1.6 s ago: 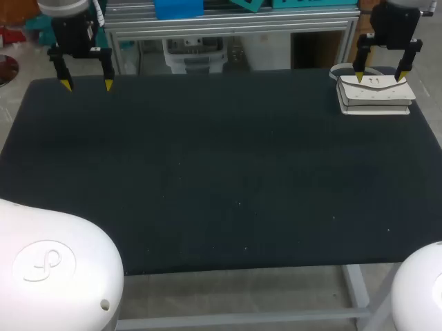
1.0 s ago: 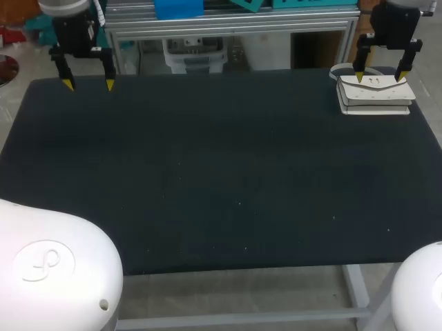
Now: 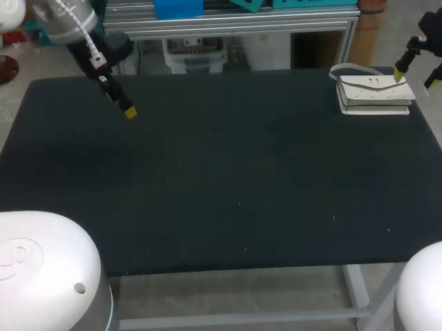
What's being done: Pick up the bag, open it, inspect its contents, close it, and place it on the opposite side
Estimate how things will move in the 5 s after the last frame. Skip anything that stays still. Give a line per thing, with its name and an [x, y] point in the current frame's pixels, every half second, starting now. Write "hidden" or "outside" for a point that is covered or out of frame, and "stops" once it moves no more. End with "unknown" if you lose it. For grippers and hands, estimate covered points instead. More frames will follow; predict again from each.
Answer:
white handbag: [374, 93] [374, 93] [374, 93] [374, 93] [374, 93] [374, 93] [372, 93] [367, 92] [363, 92] [352, 100] [336, 111]
robot's left gripper: [125, 104] [143, 112] [154, 121] [165, 125] stops
robot's right gripper: [416, 81] [423, 82] [419, 83] [421, 85] [422, 90] [415, 89] [403, 91] [403, 90] [396, 89] [391, 95] [370, 102]

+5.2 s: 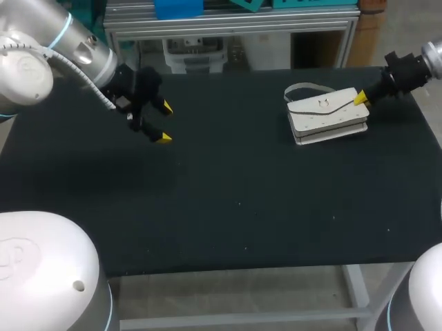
white handbag: [327, 114] [312, 122] [302, 126] [281, 138] [255, 153] [241, 162] [233, 168] [229, 167] stops
robot's right gripper: [358, 103] [345, 107] [339, 108] [316, 122] [284, 137] [276, 155] [269, 160] [266, 156] [281, 147] [291, 138] [296, 126]

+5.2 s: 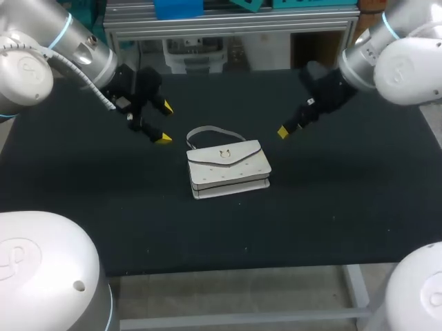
robot's left gripper: [167, 123] [185, 138] [189, 138] [191, 142] [196, 143] [199, 143] [202, 140] [204, 150] [208, 158] [212, 160] [213, 153]
robot's right gripper: [294, 128] [271, 144] [272, 152] [268, 161] [260, 164] [259, 164] [256, 166] [252, 172] stops

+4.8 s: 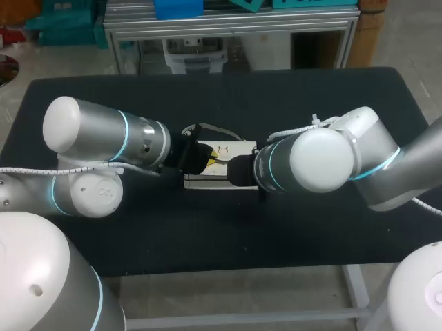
robot's left gripper: [213, 156] [213, 145] [207, 133] [203, 139] [204, 146] [208, 141] [207, 138] [208, 135] [207, 137] [206, 136] [208, 126]

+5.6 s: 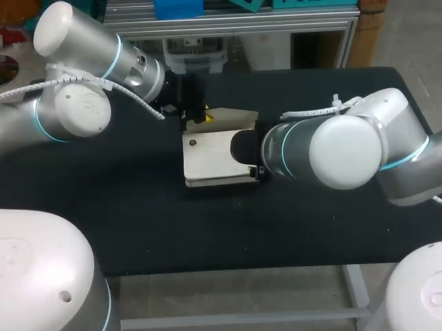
white handbag: [220, 148] [220, 143] [223, 138] [224, 139] [226, 139] [224, 137] [223, 136] [223, 136] [222, 138] stops
robot's left gripper: [208, 115] [206, 109] [209, 100] [208, 101] [211, 102] [209, 101] [208, 101] [206, 105] stops
robot's right gripper: [256, 147] [256, 147] [256, 130] [252, 120] [245, 123] [242, 130] [242, 137] [243, 135] [238, 139] stops

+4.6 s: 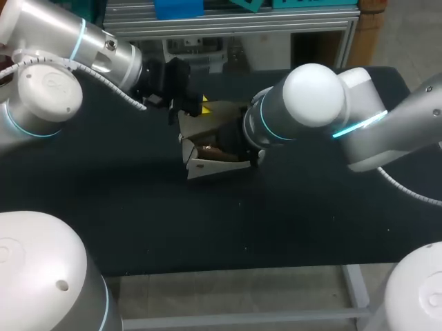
white handbag: [220, 139] [220, 139] [220, 139] [221, 143] [223, 147] [218, 157] [221, 154] [222, 154] [221, 157] stops
robot's left gripper: [207, 108] [208, 108] [207, 107] [207, 108] [209, 110] [204, 118] [212, 117] [211, 124] [211, 127] [212, 130] [214, 130]
robot's right gripper: [238, 142] [238, 141] [237, 141] [237, 135] [238, 125] [248, 134] [257, 155] [257, 171] [253, 187] [253, 180] [248, 175]

